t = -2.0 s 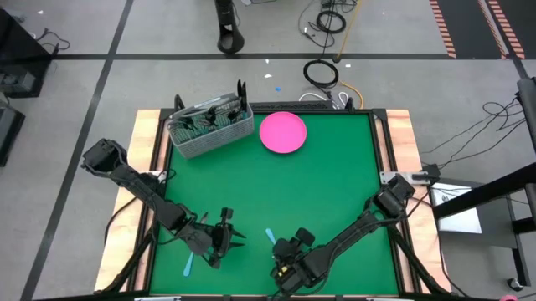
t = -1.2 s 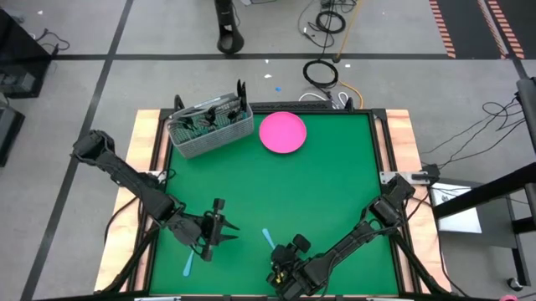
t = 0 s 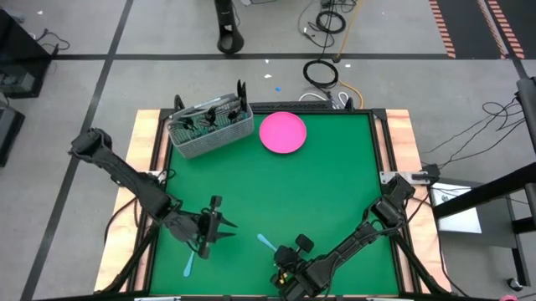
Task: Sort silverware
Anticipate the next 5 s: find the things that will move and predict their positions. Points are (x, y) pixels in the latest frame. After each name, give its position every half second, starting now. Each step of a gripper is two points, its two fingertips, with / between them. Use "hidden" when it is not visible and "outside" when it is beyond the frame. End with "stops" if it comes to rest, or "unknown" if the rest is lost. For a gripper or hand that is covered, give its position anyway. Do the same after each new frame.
knife with light blue handle: (283, 256) (282, 251) (276, 250) (269, 249) (262, 248) (258, 242) (255, 238) (255, 237) (256, 234) (256, 216) (250, 215)
robot's left gripper: (238, 228)/(236, 235) (233, 215)/(231, 222) (240, 214)/(238, 220) (248, 225)/(246, 230) (243, 239)/(242, 241) (243, 239)/(243, 241) (242, 242)/(241, 244) (241, 243)/(241, 244) (245, 241)/(245, 241) (258, 226)/(258, 227) (252, 220)/(252, 221)
robot's right gripper: (283, 254)/(284, 253) (278, 247)/(278, 247) (275, 242)/(275, 242) (266, 245)/(266, 244) (259, 248)/(259, 248) (253, 242)/(253, 242) (251, 237)/(251, 237) (250, 237)/(250, 237) (251, 237)/(251, 233) (282, 238)/(284, 232) (277, 256)/(278, 251)

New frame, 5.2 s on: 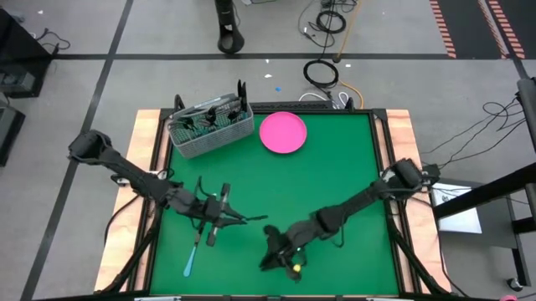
knife with light blue handle: (245, 219) (244, 216) (247, 215) (254, 215) (253, 214) (252, 213) (251, 212) (248, 197) (245, 181) (242, 166) (236, 105)
robot's left gripper: (248, 222)/(247, 223) (238, 214)/(238, 215) (249, 219)/(249, 220) (255, 219)/(255, 220) (257, 217)/(256, 222) (263, 217)/(263, 222) (258, 214)/(258, 219) (258, 217)/(258, 218) (258, 213)/(258, 214) (249, 166)/(250, 167) (240, 103)/(240, 104)
robot's right gripper: (262, 273)/(261, 270) (256, 214)/(256, 211) (252, 219)/(252, 205) (252, 211)/(252, 208) (251, 209)/(251, 209) (248, 212)/(248, 212) (248, 212)/(248, 212) (248, 212)/(248, 212) (249, 218)/(250, 207) (270, 213)/(273, 199) (270, 204)/(273, 190)

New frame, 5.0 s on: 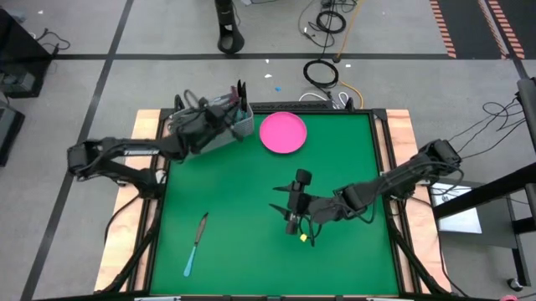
robot's left gripper: (240, 103)/(240, 104) (248, 94)/(249, 95) (247, 99)/(249, 100) (243, 97)/(245, 99) (234, 133)/(235, 136) (204, 196)/(206, 198) (196, 233)/(197, 235) (190, 244)/(192, 246) (194, 237)/(199, 243) (191, 241)/(197, 247) (193, 243)/(200, 249)
robot's right gripper: (270, 204)/(273, 190) (274, 195)/(278, 182) (274, 196)/(278, 184) (274, 196)/(278, 184) (274, 196)/(278, 184) (273, 194)/(277, 181) (271, 188)/(275, 176) (268, 192)/(271, 179) stops

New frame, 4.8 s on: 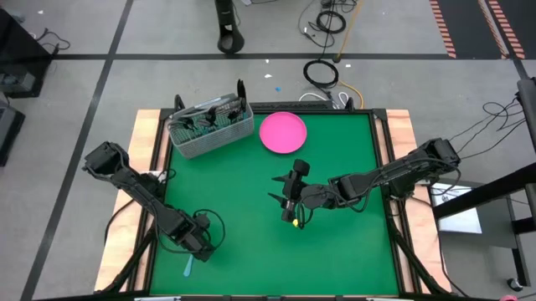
knife with light blue handle: (196, 244) (195, 244) (203, 239) (214, 233) (218, 230) stops
robot's left gripper: (193, 244)/(199, 249) (194, 243)/(198, 247) (200, 241)/(201, 241) (219, 225)/(219, 225) (213, 229)/(215, 232) (213, 227)/(217, 234) (215, 228)/(219, 233) (218, 230)/(218, 231) (223, 223)/(223, 223) (221, 228)/(223, 233) (217, 227)/(221, 234)

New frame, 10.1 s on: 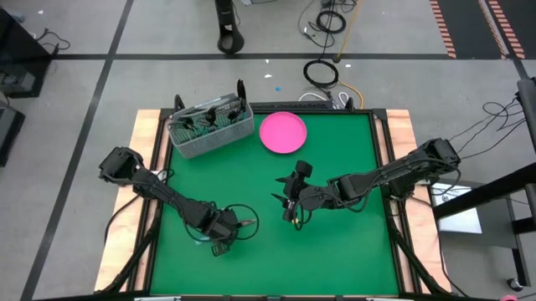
knife with light blue handle: (225, 231) (228, 223) (234, 182) (238, 142) (242, 106) (245, 98) (247, 99) (247, 99) (243, 103) stops
robot's left gripper: (221, 231)/(221, 233) (224, 227)/(224, 229) (232, 184)/(233, 185) (239, 142)/(240, 143) (242, 111)/(243, 112) (246, 98)/(247, 98) (248, 99)/(249, 99) (248, 99)/(249, 100) (246, 98)/(251, 101) (248, 112)/(252, 117) (245, 156)/(246, 163)

